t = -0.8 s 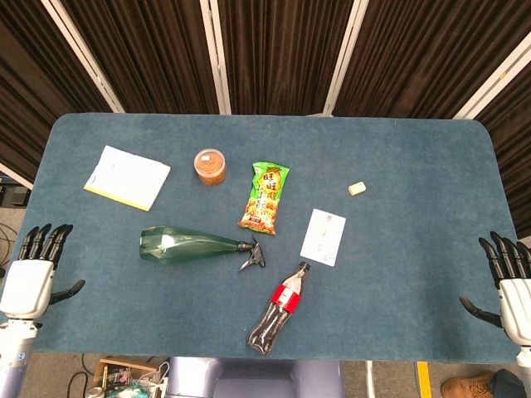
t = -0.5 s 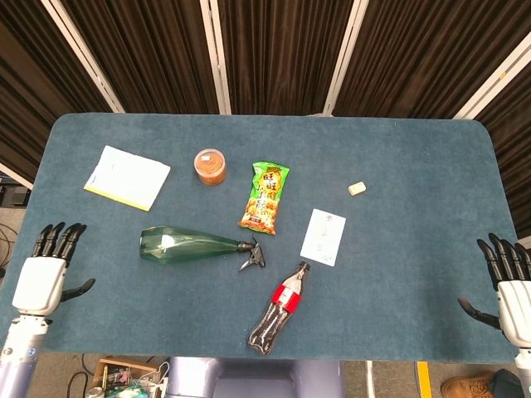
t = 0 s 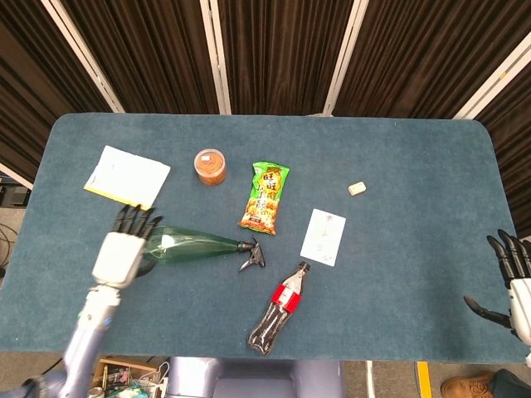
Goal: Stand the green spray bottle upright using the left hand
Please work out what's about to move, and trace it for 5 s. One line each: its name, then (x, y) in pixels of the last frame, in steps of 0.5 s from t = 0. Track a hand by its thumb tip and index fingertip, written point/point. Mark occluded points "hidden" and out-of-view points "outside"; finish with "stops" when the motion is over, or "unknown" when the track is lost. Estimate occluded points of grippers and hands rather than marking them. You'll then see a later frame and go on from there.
green spray bottle: (194, 246) (194, 246) (194, 246) (189, 233) (206, 229) (207, 229) (191, 240) (179, 253) (177, 256) (173, 256) (169, 254)
left robot hand: (155, 262)/(163, 216) (224, 254)/(238, 215) (219, 253)/(228, 223) (212, 245)/(218, 219) (222, 239)/(222, 213) (218, 239)/(214, 209) (197, 247)/(190, 218) (183, 258)/(173, 231) (185, 263)/(175, 230) (179, 270)/(159, 223) (155, 281)/(126, 223)
right robot hand: (464, 297)/(487, 236) (483, 302)/(519, 240) (483, 303)/(516, 240) (480, 301)/(513, 240) (476, 303)/(505, 241) (469, 306)/(494, 242) (464, 308)/(486, 244) (461, 310)/(482, 245) (458, 310)/(478, 245) stops

